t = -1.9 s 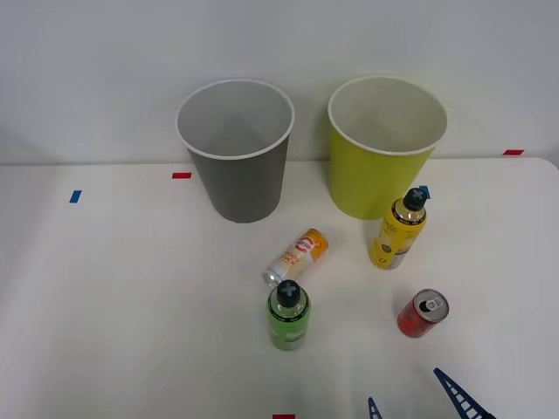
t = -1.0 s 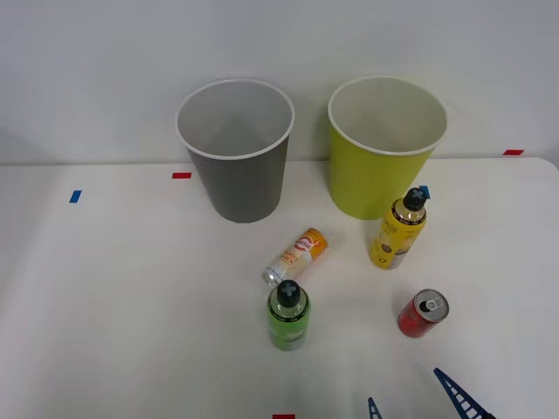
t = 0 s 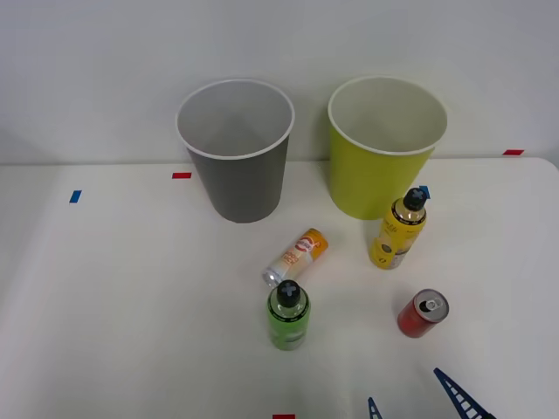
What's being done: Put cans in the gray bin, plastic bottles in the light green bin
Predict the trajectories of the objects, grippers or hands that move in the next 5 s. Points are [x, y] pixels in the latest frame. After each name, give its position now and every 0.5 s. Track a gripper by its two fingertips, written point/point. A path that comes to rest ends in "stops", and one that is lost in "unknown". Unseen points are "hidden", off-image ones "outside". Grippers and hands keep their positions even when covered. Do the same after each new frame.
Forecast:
robot gripper: [370, 398]/[435, 369] [370, 399]/[434, 371] [369, 401]/[433, 373] [374, 392]/[438, 367] [389, 365]/[454, 347] [399, 339]/[464, 328] [397, 317]/[462, 311] [392, 300]/[455, 295] [395, 292]/[453, 288] [409, 291]/[447, 296] [413, 291]/[447, 297]

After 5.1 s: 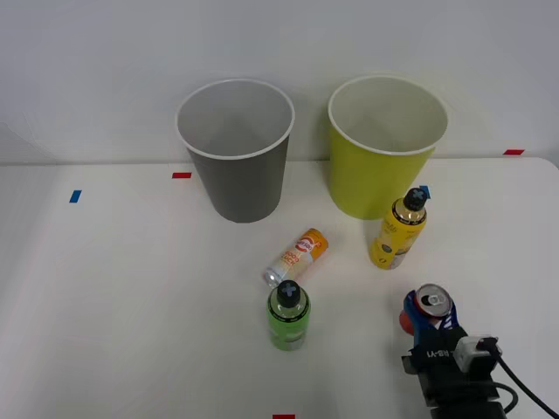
red soda can: [425, 310] [448, 329] [463, 311] [448, 254] [385, 176] [325, 130] [278, 99] [236, 72] [228, 104] [229, 152] hidden
robot gripper: [413, 291]/[447, 297] [435, 309]/[474, 317] [452, 288]/[495, 300] [441, 229]/[484, 243] [376, 147]/[418, 158] [315, 100]/[352, 109] [264, 71]/[301, 75] [216, 46]/[253, 46] [198, 40]/[246, 37] [188, 39]/[250, 33] [226, 57]/[287, 51]

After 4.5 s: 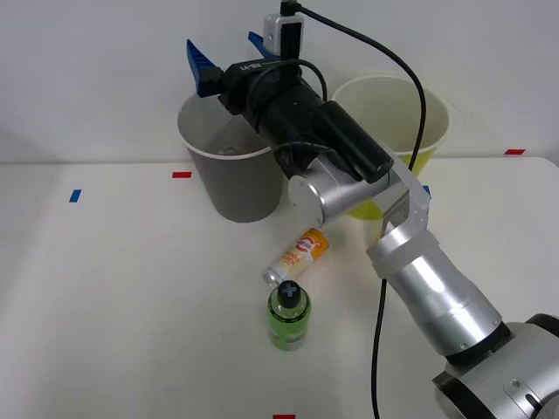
robot gripper: [188, 39]/[250, 32] [228, 58]/[290, 52] [269, 77]/[330, 72] [325, 141]/[388, 134] [383, 211]/[448, 202] [407, 266]/[477, 254] [412, 310]/[482, 301] [411, 342]/[479, 335] [409, 367]/[479, 359] [418, 374]/[488, 374] [422, 377]/[493, 377]

